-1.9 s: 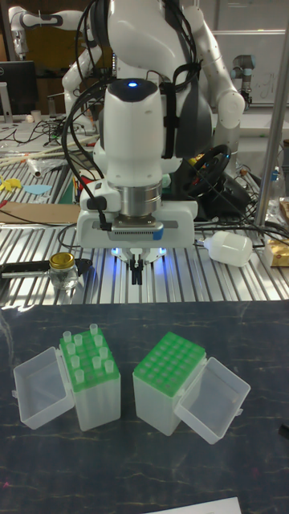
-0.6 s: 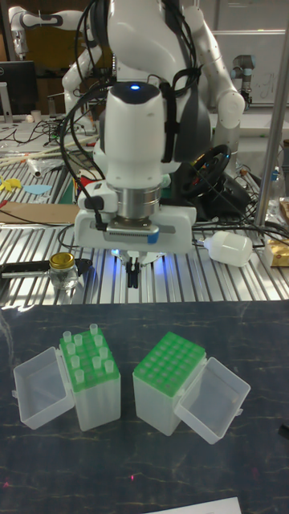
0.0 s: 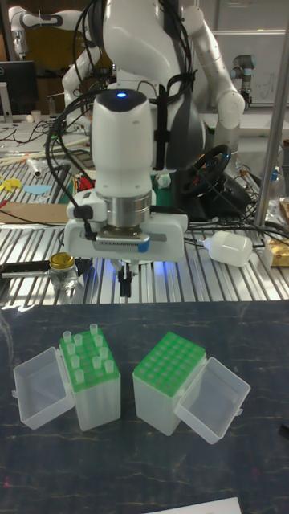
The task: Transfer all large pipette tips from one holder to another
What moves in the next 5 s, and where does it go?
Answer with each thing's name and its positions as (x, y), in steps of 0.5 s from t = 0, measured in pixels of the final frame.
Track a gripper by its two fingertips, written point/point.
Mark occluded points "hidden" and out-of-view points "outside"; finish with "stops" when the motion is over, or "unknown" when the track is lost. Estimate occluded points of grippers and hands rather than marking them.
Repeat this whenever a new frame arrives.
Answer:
robot gripper: (123, 296)/(128, 296) (121, 298)/(127, 299) (120, 301)/(125, 302) (118, 302)/(124, 304) (117, 304)/(123, 305) (112, 308)/(118, 309) (103, 315)/(109, 316) (96, 320)/(101, 321) (91, 322)/(96, 323) (88, 322)/(94, 323) (84, 322)/(98, 324)

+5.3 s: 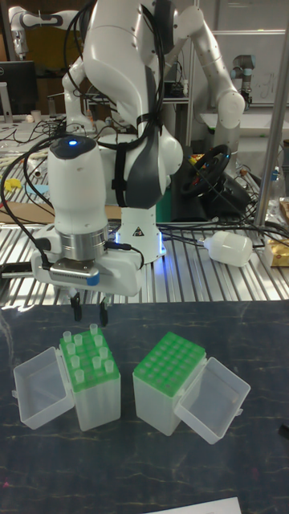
robot gripper: (78, 320)/(104, 325) (72, 319)/(111, 326) (71, 320)/(114, 328) (74, 321)/(116, 330) (76, 322)/(114, 330) (78, 324)/(112, 331) (80, 325)/(110, 331) (83, 326)/(108, 331) (85, 327)/(106, 332) (87, 328)/(104, 332) (89, 329)/(102, 332)

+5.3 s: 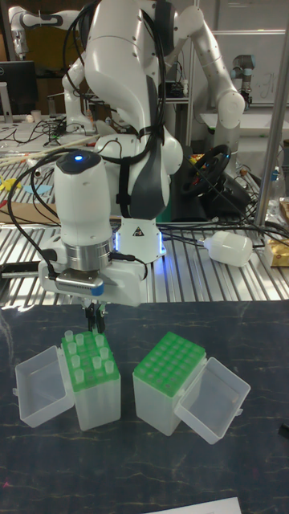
large translucent pipette tip: (98, 348) (95, 339) (94, 331) (97, 322) (100, 312) (98, 303) (99, 298) (104, 294) (107, 291) (109, 292) (111, 292)
robot gripper: (91, 330)/(101, 332) (88, 323)/(99, 324) (87, 316)/(98, 317) (90, 304)/(101, 306) (93, 292)/(104, 295) (91, 282)/(103, 285) (92, 276)/(104, 279) (96, 272)/(108, 275) (100, 269)/(111, 272) (102, 270)/(113, 272) (103, 270)/(115, 273)

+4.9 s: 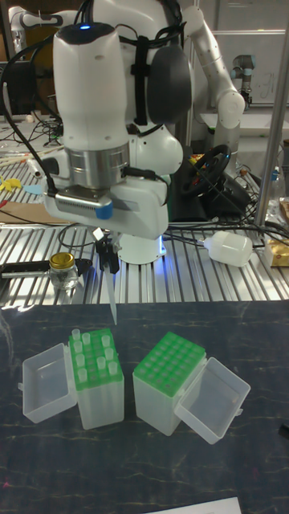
large translucent pipette tip: (111, 292) (110, 292) (116, 288) (126, 282) (136, 276) (157, 280) (170, 286) (182, 297) (195, 308) (197, 312) (196, 314)
robot gripper: (103, 270)/(115, 273) (102, 270)/(114, 272) (108, 267)/(120, 269) (119, 261)/(131, 264) (129, 256)/(141, 258) (150, 259)/(163, 262) (164, 265)/(176, 268) (177, 275)/(189, 279) (190, 285)/(201, 290) (192, 289)/(203, 293) (191, 291)/(203, 295)

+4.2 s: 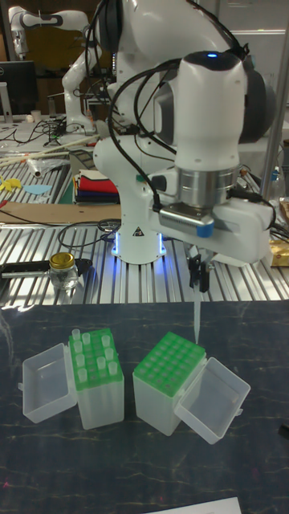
large translucent pipette tip: (197, 310) (197, 313) (196, 315) (195, 319) (195, 324) (194, 330) (194, 338) (194, 346) (194, 354) (194, 362) (194, 365)
robot gripper: (192, 287)/(204, 292) (192, 290)/(203, 294) (191, 292)/(202, 296) (190, 295)/(201, 299) (189, 300)/(200, 304) (187, 300)/(204, 307) (185, 300)/(207, 309) (183, 299)/(211, 312) (180, 299)/(215, 315) (178, 299)/(219, 317) (172, 298)/(217, 316)

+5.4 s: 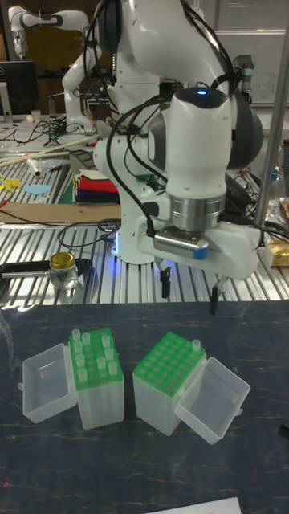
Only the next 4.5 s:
robot gripper: (166, 297)/(213, 313) (150, 300)/(199, 313) (138, 304)/(187, 315) (122, 312)/(172, 321) (107, 320)/(157, 327) (98, 322)/(146, 330) (94, 322)/(139, 333) (93, 322)/(136, 335) stops

